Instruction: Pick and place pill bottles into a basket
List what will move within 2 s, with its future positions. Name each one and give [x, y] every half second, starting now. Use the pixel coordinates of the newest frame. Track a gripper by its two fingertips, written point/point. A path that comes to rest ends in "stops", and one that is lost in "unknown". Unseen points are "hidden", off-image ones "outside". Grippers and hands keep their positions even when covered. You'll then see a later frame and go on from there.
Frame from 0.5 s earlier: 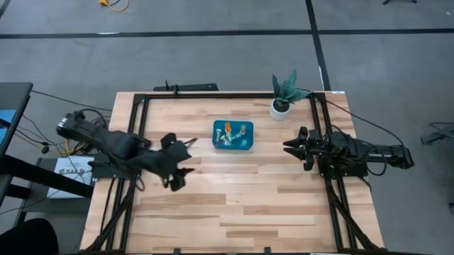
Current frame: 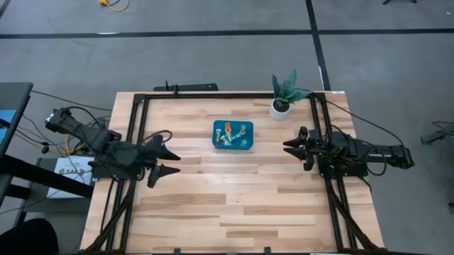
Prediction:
robot's left gripper: [181, 159]/[181, 170] [169, 149]/[166, 159] [159, 153]/[153, 163] [158, 164]/[148, 174] [159, 168]/[148, 177]

